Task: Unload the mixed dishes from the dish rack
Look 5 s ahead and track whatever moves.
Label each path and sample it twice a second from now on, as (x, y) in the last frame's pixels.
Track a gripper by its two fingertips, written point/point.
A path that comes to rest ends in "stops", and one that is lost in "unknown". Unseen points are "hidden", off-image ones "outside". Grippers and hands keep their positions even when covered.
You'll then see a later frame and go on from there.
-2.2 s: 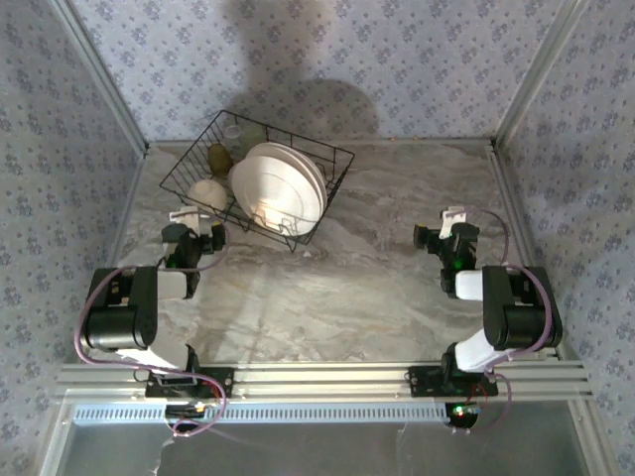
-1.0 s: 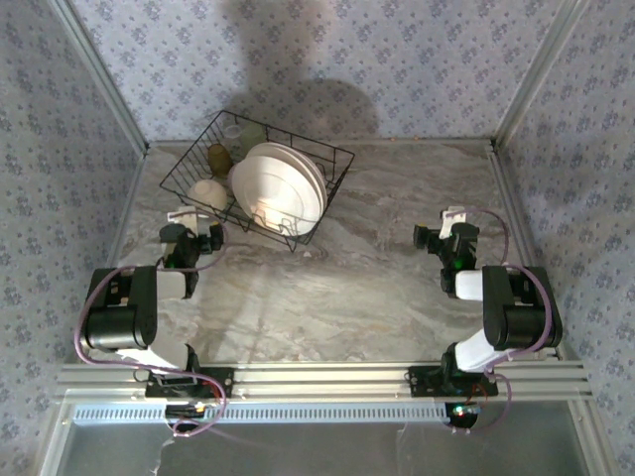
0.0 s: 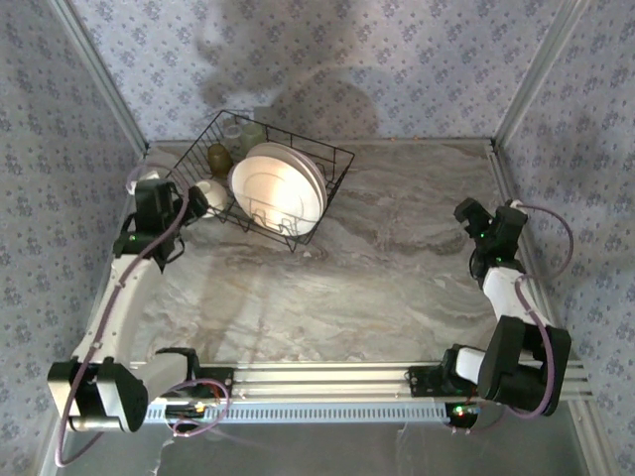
multicolored speckled plate: (276, 195) (276, 195) (276, 195) (276, 195) (276, 195) (276, 196) (275, 198) (275, 203) (276, 208) (277, 213) (278, 214)
robot's left gripper: (161, 216)/(194, 197) (197, 198)/(225, 172) (236, 181)/(253, 158) (248, 174)/(260, 154) (249, 168)/(261, 147) (257, 173)/(264, 158) (257, 174)/(261, 163) (255, 180)/(258, 171) (256, 189)/(259, 182) (258, 196)/(260, 191) (255, 192)/(256, 189)
robot's right gripper: (467, 204)/(490, 228) (405, 194)/(439, 203) (355, 222)/(391, 213) (345, 230)/(381, 217) (342, 233)/(377, 220) (341, 235)/(376, 221) (340, 236)/(375, 222) (339, 231)/(374, 218) (336, 224)/(371, 211) (352, 193)/(386, 191) (345, 203)/(378, 197)

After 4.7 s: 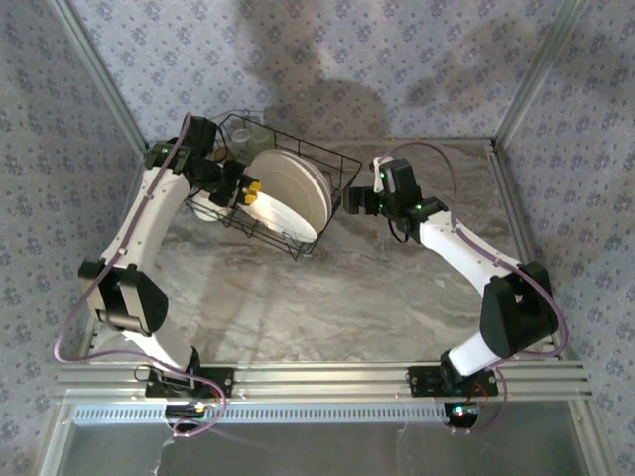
multicolored speckled plate: (277, 214) (278, 213) (280, 212) (281, 210) (278, 211) (301, 198) (341, 177) (412, 171) (463, 187) (463, 189) (458, 189)
robot's left gripper: (257, 196)/(258, 192) (254, 192)/(255, 188) (252, 195)/(253, 192) (250, 196)/(251, 194) (248, 198)/(249, 196) (238, 209)/(251, 181) (206, 213)/(225, 177) (193, 238)/(220, 207) (199, 236)/(228, 211) (221, 234)/(247, 213) (232, 223)/(255, 204)
robot's right gripper: (349, 196)/(382, 194) (346, 203)/(379, 193) (320, 237)/(342, 203) (298, 245)/(307, 218) (293, 230)/(293, 228) (288, 237)/(288, 236) (317, 223)/(317, 222) (403, 185)/(403, 184) (442, 194)/(443, 193) (434, 187)/(434, 187) (428, 188)/(430, 188)

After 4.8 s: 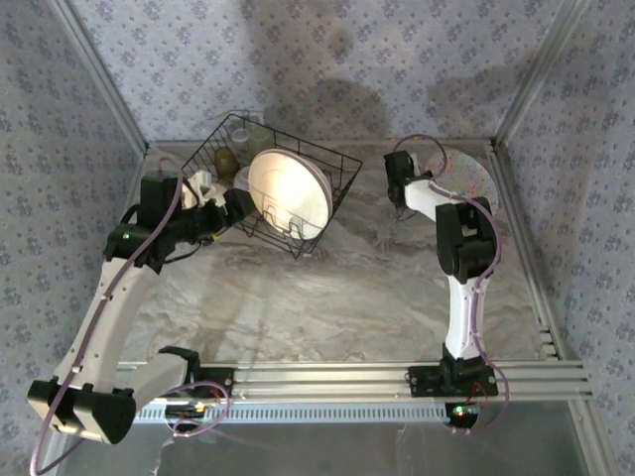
black wire dish rack: (266, 186) (266, 186) (266, 186) (266, 186) (266, 186) (266, 186) (266, 186) (268, 188) (278, 196) (296, 203) (304, 206)
green striped plate: (288, 194) (288, 194) (288, 194) (288, 194) (288, 194) (288, 194) (288, 194) (289, 198) (294, 210) (302, 224) (300, 228)
large pale pink plate: (292, 192) (292, 192) (292, 192) (292, 192) (292, 192) (292, 192) (292, 192) (293, 195) (300, 206) (310, 220) (309, 224)
small white plate: (301, 189) (301, 189) (301, 189) (301, 189) (301, 189) (301, 189) (301, 189) (303, 193) (311, 205) (323, 221) (323, 229)
cream bowl: (212, 202) (212, 202) (212, 202) (212, 202) (212, 202) (212, 202) (212, 202) (215, 202) (225, 202) (244, 198) (257, 189)
lavender bowl: (252, 184) (252, 184) (252, 184) (252, 184) (252, 184) (252, 184) (252, 184) (254, 186) (265, 192) (286, 196) (298, 195)
amber glass: (226, 163) (226, 163) (226, 163) (226, 163) (226, 163) (226, 163) (226, 163) (229, 163) (245, 165) (274, 166) (293, 164)
pale green tumbler: (262, 147) (262, 147) (262, 147) (262, 147) (262, 147) (262, 147) (262, 147) (266, 148) (283, 155) (313, 164) (329, 170)
clear glass: (241, 142) (241, 142) (241, 142) (241, 142) (241, 142) (241, 142) (241, 142) (245, 143) (264, 146) (298, 152) (319, 155)
robot's left gripper: (231, 224)/(254, 205) (232, 224)/(256, 205) (229, 226)/(253, 207) (218, 228)/(240, 206) (222, 232)/(235, 216) (229, 228)/(235, 221) (232, 222)/(233, 221) (234, 221)/(234, 221) (232, 228)/(232, 228) (246, 223)/(246, 223) (249, 214)/(249, 214)
robot's right gripper: (430, 187)/(431, 187) (416, 193)/(423, 190) (404, 201)/(416, 197) (389, 165)/(423, 167) (350, 153)/(373, 154) (349, 168)/(368, 170) (352, 169)/(360, 170) (355, 170)/(358, 171) (367, 193)/(369, 193) (388, 228)/(391, 230) (385, 246)/(388, 248)

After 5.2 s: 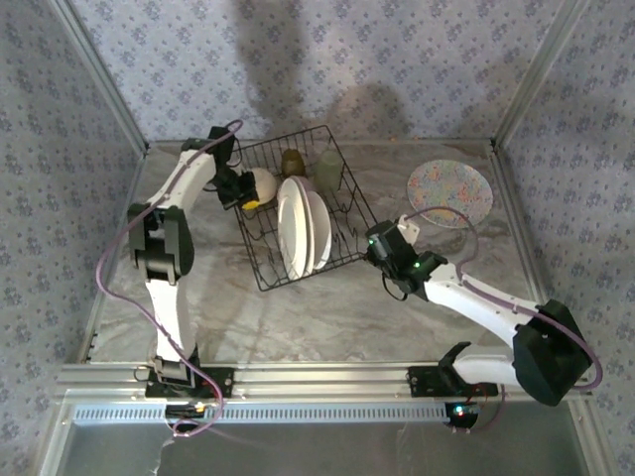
black wire dish rack: (301, 207) (289, 219) (289, 219) (290, 217) (291, 216) (293, 214) (295, 212) (298, 209) stops
green striped plate: (293, 228) (286, 242) (286, 242) (285, 240) (285, 239) (285, 237) (284, 233) (283, 230) stops
large pale pink plate: (303, 225) (294, 238) (294, 238) (294, 237) (294, 235) (295, 234) (293, 231) (292, 228) stops
small white plate: (316, 230) (310, 242) (310, 242) (309, 241) (309, 240) (309, 239) (308, 237) stops
cream bowl: (257, 186) (236, 206) (236, 206) (239, 203) (241, 200) (244, 197) (251, 192) (259, 186) (266, 180) stops
lavender bowl: (297, 194) (279, 208) (279, 208) (281, 207) (283, 205) (286, 203) (292, 200) (298, 197) (305, 194) stops
amber glass: (293, 164) (273, 177) (273, 177) (276, 175) (279, 173) (283, 172) (291, 169) (300, 167) (309, 165) stops
pale green tumbler: (328, 171) (311, 183) (311, 183) (313, 183) (316, 182) (319, 181) (325, 182) (332, 183) (338, 183) stops
clear glass: (319, 156) (297, 168) (297, 168) (300, 167) (303, 166) (307, 165) (316, 164) (326, 163) (335, 163) stops
robot's left gripper: (255, 206)/(255, 206) (246, 198)/(260, 191) (217, 197)/(247, 185) (187, 235)/(187, 235) (207, 225)/(207, 225) (216, 209)/(216, 209) (233, 189)/(233, 189) (195, 184)/(221, 169) (220, 211)/(248, 208) (260, 244)/(278, 249) (265, 245)/(281, 250)
robot's right gripper: (376, 248)/(379, 249) (364, 242)/(390, 249) (363, 227)/(397, 233) (347, 227)/(374, 226) (350, 229)/(364, 228) (359, 232)/(365, 232) (358, 240)/(364, 242) (366, 212)/(397, 223) (398, 198)/(429, 211) (393, 212)/(423, 223) (389, 216)/(419, 225)

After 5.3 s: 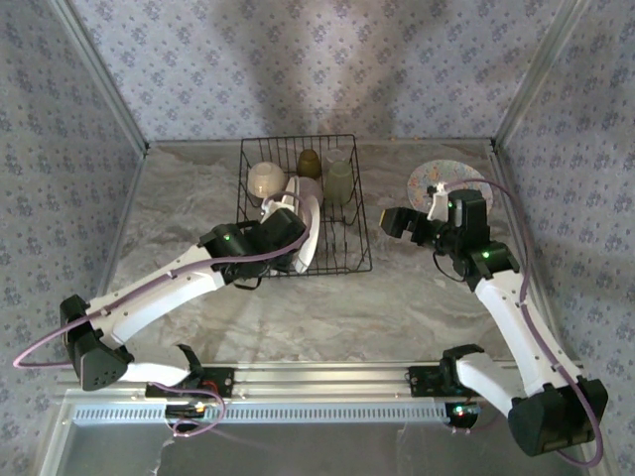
green striped plate: (283, 226) (283, 226) (283, 226) (280, 225) (275, 222) (273, 218) (270, 208) (251, 183) (275, 154) (309, 144) (328, 146)
robot's left gripper: (267, 243)/(284, 247) (271, 243)/(287, 247) (270, 241)/(287, 244) (268, 239)/(281, 242) (268, 235)/(270, 236) (266, 229)/(267, 230) (256, 223)/(257, 223) (227, 203)/(229, 203) (245, 176)/(246, 176) (288, 153)/(288, 153) (297, 162)/(297, 161)
robot's right gripper: (384, 217)/(412, 225) (380, 218)/(407, 225) (379, 222)/(406, 228) (374, 224)/(400, 230) (349, 240)/(373, 239) (348, 239)/(372, 238) (348, 237)/(373, 235) (356, 228)/(382, 227) (373, 217)/(398, 219) (386, 187)/(405, 192) (375, 163)/(388, 170)

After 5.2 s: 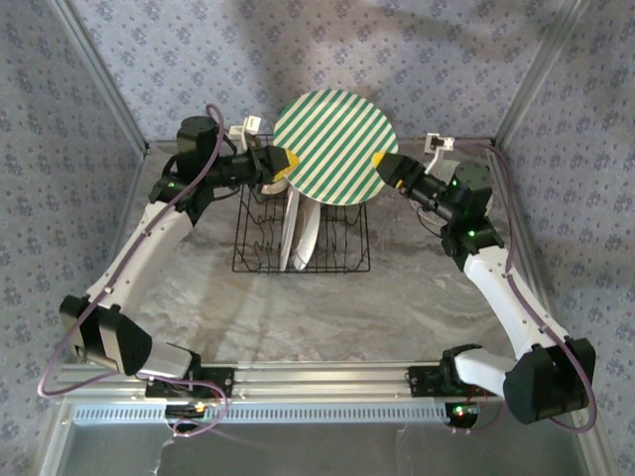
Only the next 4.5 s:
green striped plate: (335, 147) (333, 144) (332, 141) (375, 152) (418, 163) (461, 175) (460, 190) (455, 187) stops
robot's left gripper: (297, 162)/(297, 162) (296, 160)/(296, 160) (293, 161)/(295, 159) (284, 176)/(296, 160) (271, 200)/(285, 197) (255, 214)/(275, 218) (227, 214)/(254, 226) stops
robot's right gripper: (374, 156)/(383, 163) (374, 158)/(378, 162) (376, 158)/(377, 159) (395, 155)/(395, 155) (459, 169)/(459, 170) (485, 191)/(485, 192) (482, 204)/(482, 205) (478, 201)/(478, 202) (475, 198)/(475, 199) (473, 204)/(473, 207)

